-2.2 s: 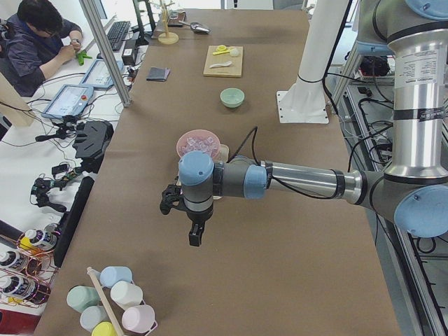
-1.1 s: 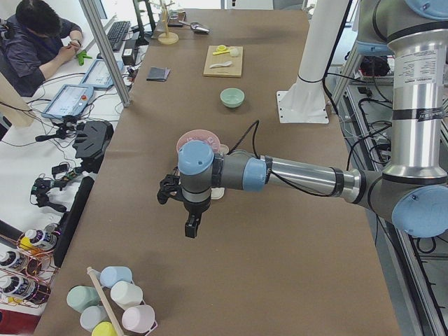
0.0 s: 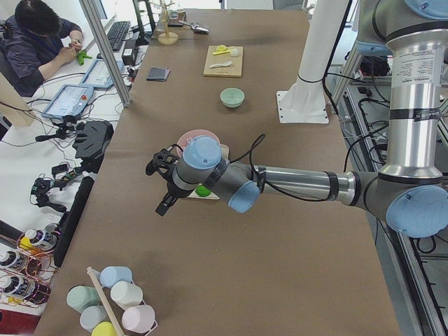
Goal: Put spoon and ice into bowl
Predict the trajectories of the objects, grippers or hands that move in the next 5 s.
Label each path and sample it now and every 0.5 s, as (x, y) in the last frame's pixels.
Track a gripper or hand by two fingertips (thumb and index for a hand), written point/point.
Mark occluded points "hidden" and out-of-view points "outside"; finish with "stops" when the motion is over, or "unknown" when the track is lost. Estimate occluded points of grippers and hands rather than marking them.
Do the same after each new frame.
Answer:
robot's left gripper: (162, 210)/(178, 191) (166, 181)/(182, 164) (178, 154)/(191, 139) (188, 142)/(200, 130) (195, 145)/(205, 135) (196, 150)/(205, 141) (196, 153)/(205, 144) (197, 154)/(206, 145) (197, 154)/(206, 145) (198, 155)/(207, 146) (201, 152)/(206, 147)
robot's right gripper: (220, 3)/outside (216, 11)/(213, 5) (213, 18)/(211, 12) stops

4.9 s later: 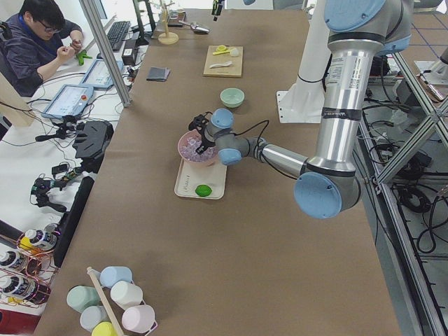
clear ice cube: (198, 153) (199, 148) (200, 143) (205, 130) (214, 109) (220, 103) (225, 100) (229, 98) hidden hidden hidden
robot's left gripper: (200, 153)/(206, 147) (203, 149)/(207, 146) (204, 144)/(207, 141) (204, 126)/(206, 123) (209, 103)/(211, 99) (225, 97)/(227, 93) (228, 96)/(230, 92) (223, 93)/(229, 78) (196, 110)/(204, 95) (171, 165)/(184, 149) (160, 210)/(178, 192)
robot's right gripper: (214, 21)/(212, 16) (214, 21)/(212, 16) (214, 21)/(212, 16) (214, 21)/(212, 16) (215, 22)/(213, 17) (214, 23)/(213, 18) (214, 24)/(212, 19) (212, 25)/(211, 19) (211, 35)/(210, 28) (212, 47)/(211, 40) (215, 61)/(213, 53)

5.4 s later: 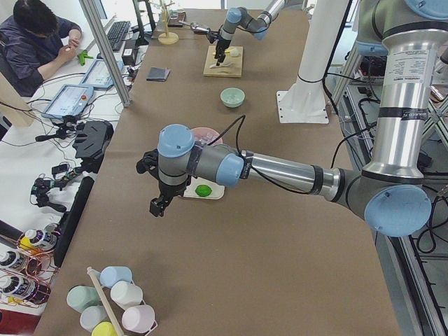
white spoon: (221, 65) (221, 65) (221, 65) (222, 69) (224, 74) (225, 80) (228, 88) (230, 94) stops
robot's left gripper: (161, 214)/(180, 196) (161, 214)/(180, 196) (161, 214)/(180, 197) (161, 215)/(180, 196) (161, 215)/(180, 197) (161, 215)/(180, 197) (161, 215)/(180, 197) (161, 215)/(180, 197) (161, 215)/(180, 197) (177, 236)/(193, 216) (192, 247)/(201, 223)
robot's right gripper: (217, 66)/(215, 59) (218, 68)/(216, 62) (217, 68)/(216, 65) (216, 67)/(216, 65) (215, 70)/(215, 69) (221, 80)/(222, 79) (225, 89)/(226, 87) (222, 90)/(224, 88) (215, 85)/(222, 78) (208, 70)/(213, 62) (203, 47)/(204, 38)

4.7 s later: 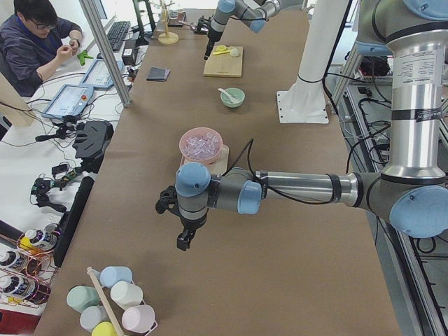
hand on the left: (68, 46)/(72, 48) (72, 48)/(76, 50) (68, 51)/(72, 53) (64, 53)/(68, 57) (63, 54)/(66, 58) (63, 54)/(66, 58) (63, 54)/(66, 58) (63, 53)/(66, 58) (62, 54)/(66, 58) (68, 61)/(73, 64) (74, 69)/(80, 70)
hand on the right: (70, 45)/(72, 49) (70, 44)/(73, 48) (72, 43)/(76, 46) (74, 41)/(78, 44) (77, 42)/(83, 45) (83, 45)/(88, 48) (84, 47)/(90, 50) (82, 48)/(88, 51) stops
robot's left gripper: (186, 245)/(200, 223) (198, 248)/(204, 223) (203, 248)/(208, 223) (205, 250)/(210, 224) stops
robot's right gripper: (205, 61)/(208, 52) (204, 32)/(202, 24) (216, 11)/(212, 4) (229, 6)/(227, 0) (232, 7)/(229, 1) stops

